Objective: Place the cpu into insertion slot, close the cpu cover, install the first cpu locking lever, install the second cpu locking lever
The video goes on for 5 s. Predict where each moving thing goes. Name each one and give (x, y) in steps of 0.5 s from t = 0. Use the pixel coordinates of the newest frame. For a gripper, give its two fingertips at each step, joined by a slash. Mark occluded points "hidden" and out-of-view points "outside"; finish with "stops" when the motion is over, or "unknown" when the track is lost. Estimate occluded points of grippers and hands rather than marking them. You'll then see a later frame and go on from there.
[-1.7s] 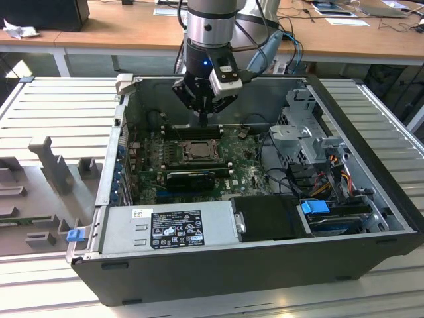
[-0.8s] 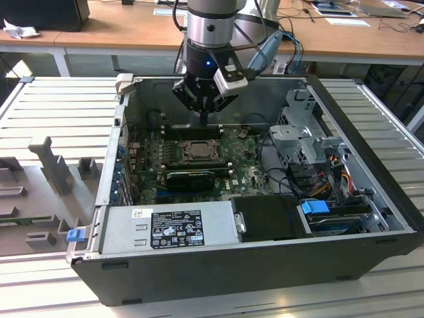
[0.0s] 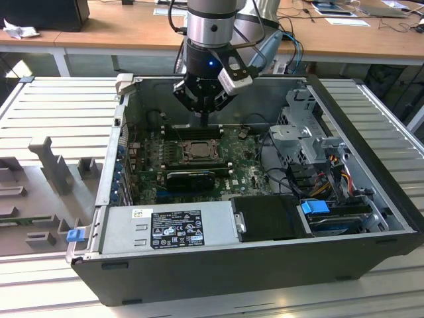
gripper: (204, 126)/(203, 126) (200, 127)/(200, 127) (193, 128)/(193, 128) (182, 129)/(182, 129) (173, 128)/(173, 128) (168, 128)/(168, 128) (166, 129)/(166, 129) (166, 128)/(166, 128) (166, 127)/(166, 127) (168, 125)/(168, 125) (174, 125)/(174, 125)

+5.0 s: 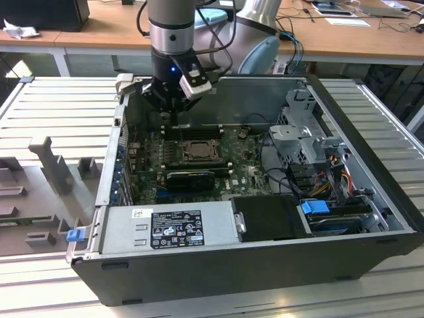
metal cpu locking lever: (181, 133) (184, 133) (189, 133) (196, 135) stops
gripper: (174, 125)/(174, 125) (181, 125)/(181, 125) (190, 125)/(190, 125) (195, 124)/(194, 124) (195, 125)/(195, 125) (196, 126)/(195, 126) (197, 128)/(197, 128) (198, 130)/(198, 130) (200, 132)/(200, 132) (203, 132)/(203, 132) (204, 133)/(204, 133)

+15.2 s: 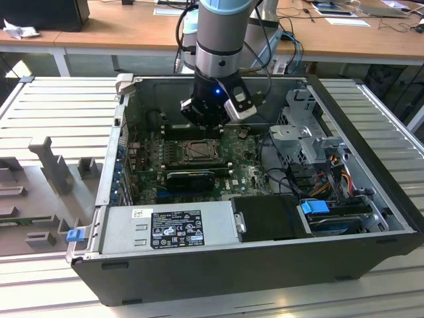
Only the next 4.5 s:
gripper: (208, 137)/(208, 137) (208, 139)/(208, 139) (209, 144)/(209, 144) (208, 149)/(207, 149) (205, 152)/(205, 152) (197, 154)/(197, 154) (195, 155)/(195, 155) (194, 157)/(194, 157) (192, 159)/(192, 159) (189, 159)/(189, 159)

